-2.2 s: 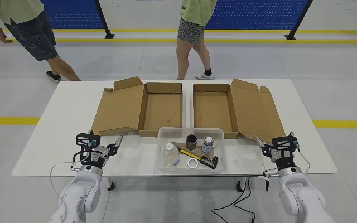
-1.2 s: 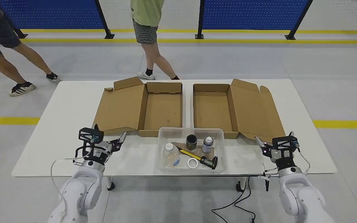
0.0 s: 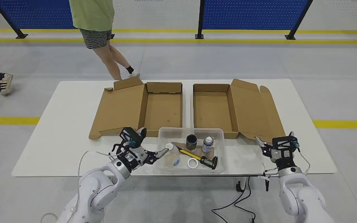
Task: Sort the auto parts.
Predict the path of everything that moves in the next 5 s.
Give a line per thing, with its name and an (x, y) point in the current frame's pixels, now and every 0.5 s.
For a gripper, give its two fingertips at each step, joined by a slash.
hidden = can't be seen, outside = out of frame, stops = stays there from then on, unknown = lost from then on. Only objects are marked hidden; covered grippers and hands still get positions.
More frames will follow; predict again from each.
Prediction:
clear plastic bottle: (171, 156) (171, 156) (171, 156) (171, 155) (171, 155) (171, 153) (173, 149) (171, 134) (164, 115) (159, 108) (157, 110)
robot's left gripper: (143, 126)/(168, 149) (154, 132)/(177, 155) (160, 134)/(179, 155) (167, 137)/(175, 146) (169, 138)/(174, 143) (170, 133)/(175, 138) (176, 128)/(181, 134) (170, 114)/(176, 120) (161, 91)/(168, 95) (160, 87)/(167, 90) (159, 91)/(165, 94)

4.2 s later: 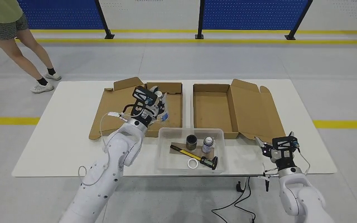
clear plastic bottle: (161, 108) (159, 109) (157, 110) (155, 111) (153, 112) hidden (153, 112) stops
robot's left gripper: (158, 87)/(166, 91) (159, 89)/(166, 92) (158, 92)/(164, 95) (149, 89)/(169, 100) (145, 83)/(173, 99) (153, 86)/(179, 108) (162, 110)/(184, 138) (178, 122)/(198, 150) (192, 126)/(210, 154) (197, 129)/(214, 157) (200, 131)/(217, 157)

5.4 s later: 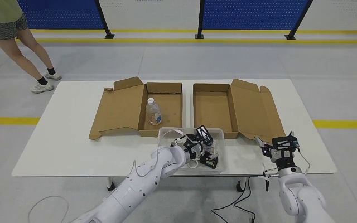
small spray can: (208, 146) (210, 146) (211, 147) (212, 146) (212, 146) (213, 146) (215, 146) stops
robot's left gripper: (203, 133)/(218, 157) (208, 136)/(219, 154) (208, 137)/(219, 154) (209, 135)/(219, 150) (210, 136)/(219, 150) (212, 136)/(220, 148) (213, 138)/(218, 145) (213, 134)/(220, 146) (196, 125)/(214, 153) (173, 115)/(196, 140) (132, 107)/(160, 125)
robot's right gripper: (252, 128)/(287, 123) (252, 128)/(287, 123) (252, 128)/(287, 123) (252, 128)/(287, 123) (252, 128)/(287, 123) (252, 128)/(287, 123) (252, 128)/(287, 123) (252, 128)/(287, 123) (252, 128)/(287, 123) (252, 128)/(287, 123) (243, 126)/(277, 117)

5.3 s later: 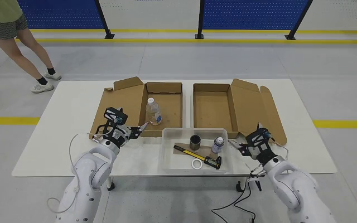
small spray can: (218, 146) (218, 146) (218, 146) (218, 146) (217, 146) (215, 146) (213, 146) (210, 146) (208, 144) (209, 138) (205, 135)
robot's right gripper: (226, 132)/(255, 115) (206, 140)/(232, 122) (204, 141)/(229, 123) (201, 141)/(226, 124) (198, 142)/(221, 125) (198, 143)/(220, 128) (196, 144)/(218, 128) (194, 142)/(213, 128) (200, 136)/(207, 131) (203, 128)/(211, 123) (202, 128)/(209, 123)

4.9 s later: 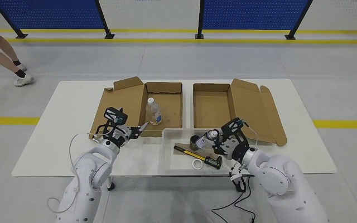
small spray can: (207, 139) (196, 119) (185, 112) (179, 111) (177, 113) (175, 115) (173, 117) (173, 118) stops
robot's right gripper: (202, 129)/(209, 125) (193, 110)/(201, 104) (178, 99)/(186, 95) (172, 99)/(180, 95) (172, 101)/(180, 97) (168, 105)/(176, 100) (167, 108)/(174, 104) (166, 109)/(174, 104) (164, 109)/(175, 103) (161, 109)/(179, 99) (164, 97)/(186, 88)

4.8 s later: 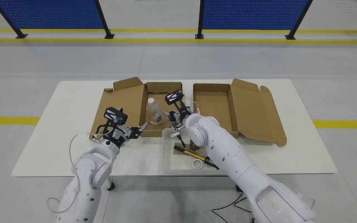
dark metal cylinder: (195, 142) (195, 142) (195, 142) (195, 142) (195, 142) (195, 142) (195, 142) (196, 141) (195, 136) (188, 131) (185, 127)
robot's right gripper: (160, 104)/(180, 93) (182, 98)/(206, 89) (194, 124)/(221, 113) (200, 129)/(216, 123) (195, 131)/(209, 125) (192, 131)/(205, 124) (191, 133)/(203, 127) (196, 132)/(198, 131) (196, 122)/(197, 122) (191, 118)/(192, 118) (185, 117)/(185, 117)

